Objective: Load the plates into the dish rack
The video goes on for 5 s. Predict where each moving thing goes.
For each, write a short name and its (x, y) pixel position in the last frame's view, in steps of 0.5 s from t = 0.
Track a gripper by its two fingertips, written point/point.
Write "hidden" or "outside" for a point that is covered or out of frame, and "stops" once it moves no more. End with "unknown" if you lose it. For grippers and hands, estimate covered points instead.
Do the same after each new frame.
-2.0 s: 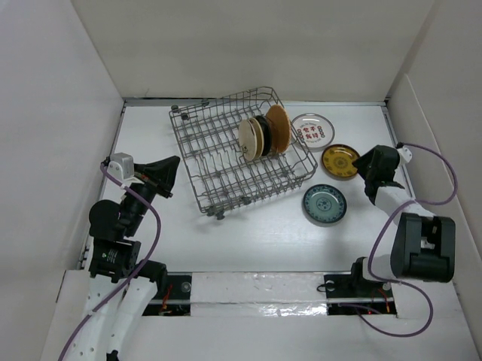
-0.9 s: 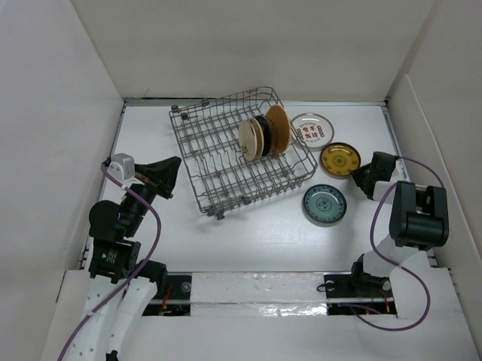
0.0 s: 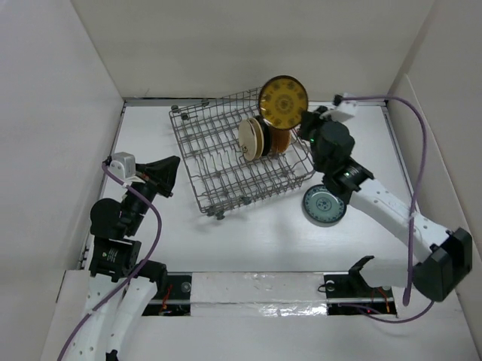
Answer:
yellow patterned plate: (283, 102) hidden hidden (242, 144) stops
teal patterned plate: (325, 204) (325, 204) (325, 204) (325, 204) (325, 204) (325, 204) (325, 204) (325, 204) (329, 188) (347, 153) (233, 115)
robot's right gripper: (304, 111)/(304, 111) (239, 124)/(239, 124) (247, 123)/(247, 123) (248, 136)/(248, 136) (244, 144)/(254, 140) (340, 170)/(340, 170) (349, 206)/(356, 213) (340, 209)/(346, 215) (344, 203)/(344, 203) (372, 162)/(372, 162) (251, 112)/(251, 112)

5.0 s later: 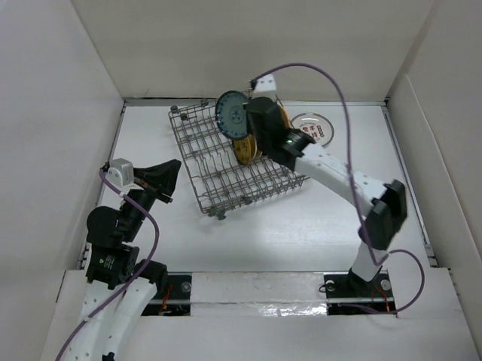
teal patterned plate: (233, 115) hidden hidden (233, 144) (233, 144) (233, 144) (233, 144) (233, 144) (233, 144) (233, 144) hidden
white plate with red characters: (312, 132) (312, 132) (312, 132) (312, 132) (312, 132) (312, 132) (312, 132) (312, 132) (301, 106) (225, 101) (214, 132)
robot's right gripper: (256, 111)/(256, 111) (244, 124)/(244, 124) (242, 134)/(242, 134) (232, 151)/(240, 146) (270, 109)/(270, 109) (336, 120)/(344, 126) (326, 137)/(329, 141) (328, 138)/(328, 138) (337, 90)/(337, 90) (239, 100)/(239, 100) (227, 125)/(227, 125)

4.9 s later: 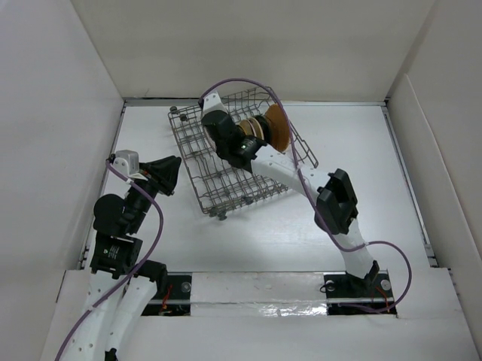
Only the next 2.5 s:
white plate with red characters: (214, 132) hidden hidden (225, 145) stops
robot's right gripper: (225, 123)/(225, 123) (229, 129)/(229, 129) (227, 140)/(228, 139) (222, 141)/(238, 134) (242, 170)/(267, 163) (292, 171)/(311, 173)

